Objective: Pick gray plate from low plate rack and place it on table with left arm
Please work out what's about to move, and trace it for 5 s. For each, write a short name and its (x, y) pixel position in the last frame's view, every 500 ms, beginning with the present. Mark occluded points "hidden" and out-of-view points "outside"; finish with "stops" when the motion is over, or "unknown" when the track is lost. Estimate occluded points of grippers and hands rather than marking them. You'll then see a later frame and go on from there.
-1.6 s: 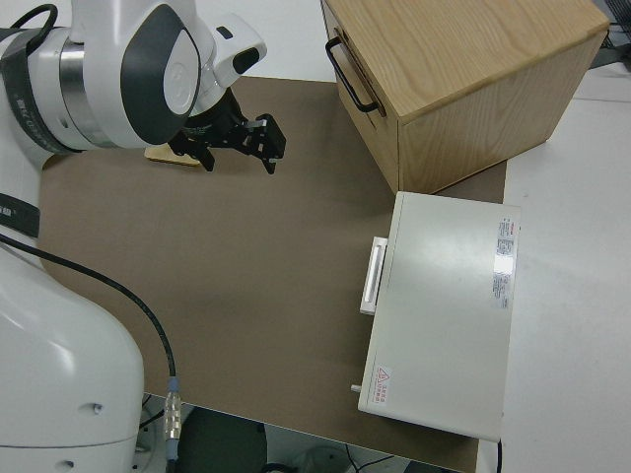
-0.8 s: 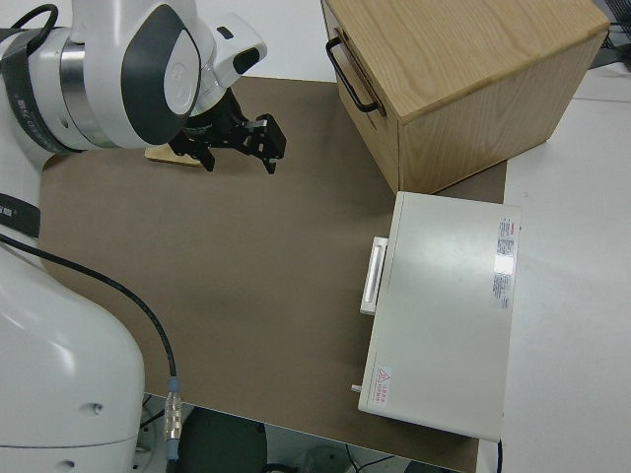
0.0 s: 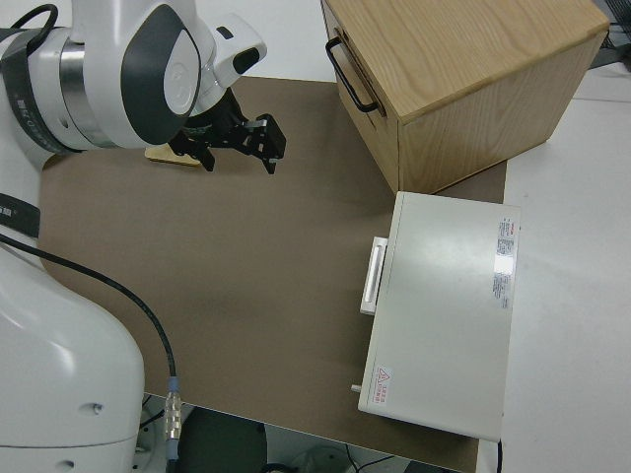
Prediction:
gray plate: hidden hidden hidden hidden (25, 244) (32, 244) (39, 245) (42, 247) stops

